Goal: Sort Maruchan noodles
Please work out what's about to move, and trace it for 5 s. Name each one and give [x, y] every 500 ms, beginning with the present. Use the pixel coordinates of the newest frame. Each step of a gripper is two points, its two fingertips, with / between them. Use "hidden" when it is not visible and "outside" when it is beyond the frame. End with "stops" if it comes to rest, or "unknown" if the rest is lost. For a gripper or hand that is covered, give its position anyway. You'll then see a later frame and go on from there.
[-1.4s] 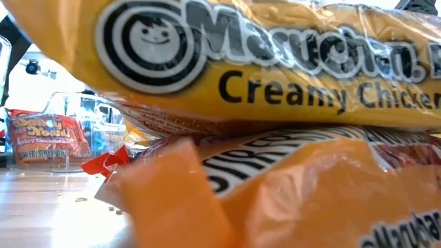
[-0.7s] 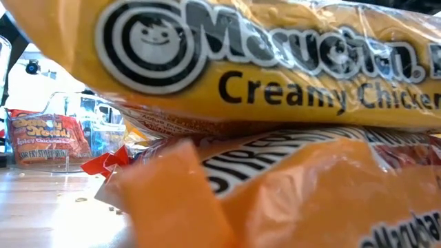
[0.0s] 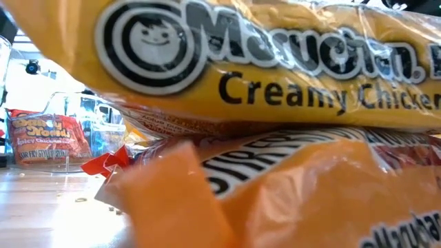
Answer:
clear plastic bin: [1, 79] [1, 80] [1, 82] [2, 85] [5, 97] [8, 110] [13, 117] [14, 116] [6, 117] stops
pink and black noodle packet: hidden hidden hidden hidden hidden hidden [5, 107] [1, 117] hidden hidden hidden

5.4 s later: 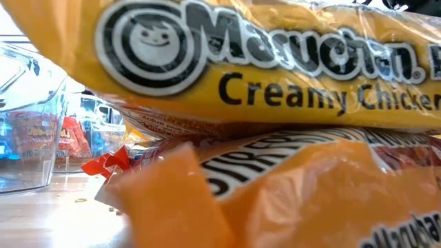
yellow creamy chicken ramen packet: [269, 65] [269, 65] [269, 65] [269, 65] [269, 65] [269, 65] [267, 74] [267, 84] [273, 96] [292, 106] [286, 107]
orange stir fry noodle packet: [293, 203] [293, 203] [293, 203] [293, 203] [293, 203] [293, 203] [293, 203] [292, 203] [291, 202] [269, 197] [226, 189]
left gripper: outside outside outside outside outside outside outside [205, 17]/[208, 80] [217, 24]/[216, 84] [230, 15]/[226, 65] [222, 5]/[218, 50]
right gripper: outside outside outside outside outside outside outside [415, 143]/[405, 136] [425, 153]/[415, 145] [434, 162]/[424, 153] [426, 169]/[413, 157]

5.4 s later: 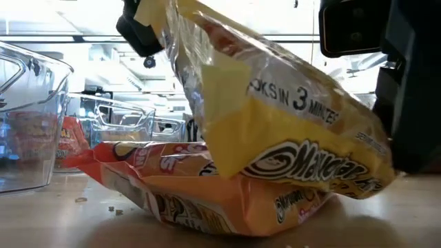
yellow creamy chicken ramen packet: [272, 107] [249, 100] [232, 94] [235, 108] [237, 126] [236, 136] [264, 149] [283, 156] [283, 155] [283, 154] [286, 160]
orange stir fry noodle packet: [207, 187] [187, 185] [164, 183] [168, 180] [159, 177] [148, 176] [135, 173] [127, 173] [125, 174] stops
left gripper: [214, 10]/[210, 59] [224, 33]/[210, 72] [236, 32]/[210, 79] [241, 54]/[215, 92] [239, 68]/[217, 101] [235, 67]/[217, 105] [236, 84]/[217, 121] [237, 96]/[217, 131] [240, 96]/[220, 128] [254, 94]/[233, 114] [256, 81]/[242, 100]
right gripper: [405, 171]/[391, 157] [373, 168]/[364, 153] [347, 165]/[342, 153] [337, 155]/[333, 145] [324, 150]/[320, 139] [313, 142]/[308, 132] [302, 132]/[298, 122] [300, 127]/[297, 117] [311, 125]/[308, 116] [348, 127]/[342, 120] [365, 143]/[356, 133]

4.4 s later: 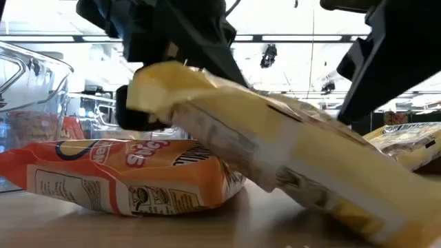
yellow creamy chicken ramen packet: [283, 153] [285, 159] [288, 165] [283, 165] [294, 144] [298, 130] [291, 130] [279, 128] [270, 130] [266, 113] [262, 91]
orange stir fry noodle packet: [123, 176] [123, 176] [124, 176] [126, 176] [132, 176] stops
left gripper: [254, 96]/[231, 117] [256, 83]/[240, 103] [258, 70]/[250, 89] [256, 46]/[247, 85] [261, 24]/[250, 73] [270, 28]/[256, 68] [278, 40]/[258, 72] [282, 55]/[258, 81] [278, 70]/[258, 91] [273, 66]/[256, 84] [269, 58]/[253, 73]
right gripper: [345, 124]/[339, 117] [362, 140]/[353, 130] [379, 156]/[368, 143] [394, 169]/[381, 155] [410, 200]/[390, 176] [412, 218]/[389, 186] [406, 218]/[384, 186] [376, 212]/[363, 183] [366, 207]/[357, 181] [367, 163]/[360, 144] [370, 109]/[365, 99]

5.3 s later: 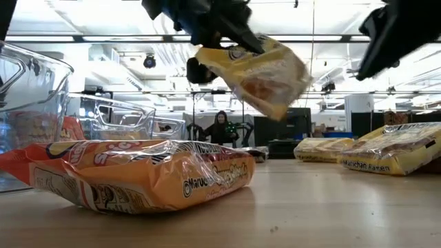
yellow creamy chicken ramen packet: [256, 74] [194, 76] [140, 106] [127, 130] [127, 137] [127, 144] stops
orange stir fry noodle packet: [134, 176] [134, 176] [134, 176] [134, 176] [134, 176] [134, 176] [134, 176] [134, 176] [134, 176] [144, 175] [190, 175]
left gripper: [263, 52]/[248, 63] [197, 67]/[188, 71] [145, 100]/[137, 99] [137, 119]/[128, 118] [140, 112]/[131, 110] [143, 105]/[134, 102] [205, 66]/[194, 72] [233, 61]/[220, 69] [217, 77]/[207, 92] [198, 95]/[194, 118] [227, 121]/[217, 132]
right gripper: [360, 80]/[358, 75] [338, 99]/[335, 94] [335, 105]/[332, 100] [337, 109]/[334, 104] stops

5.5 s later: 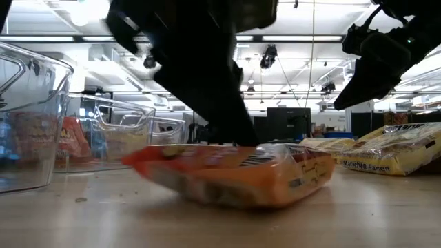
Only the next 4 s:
orange stir fry noodle packet: [237, 174] [241, 169] [242, 168] [241, 169] [240, 169] [241, 169] [241, 168] [243, 169] [259, 164]
left gripper: [256, 147]/[241, 146] [232, 124]/[225, 126] [210, 147]/[219, 142] [219, 156]/[225, 146] [221, 158]/[227, 147] [221, 160]/[227, 148] [220, 161]/[227, 149] [223, 161]/[228, 149] [219, 98]/[226, 90]
right gripper: [338, 110]/[334, 105] [338, 110]/[334, 105] [338, 110]/[334, 105] [335, 107]/[331, 101] [314, 59]/[313, 74] [297, 79]/[294, 84] [283, 118]/[276, 105] [283, 146]/[274, 135] [292, 149]/[285, 139]

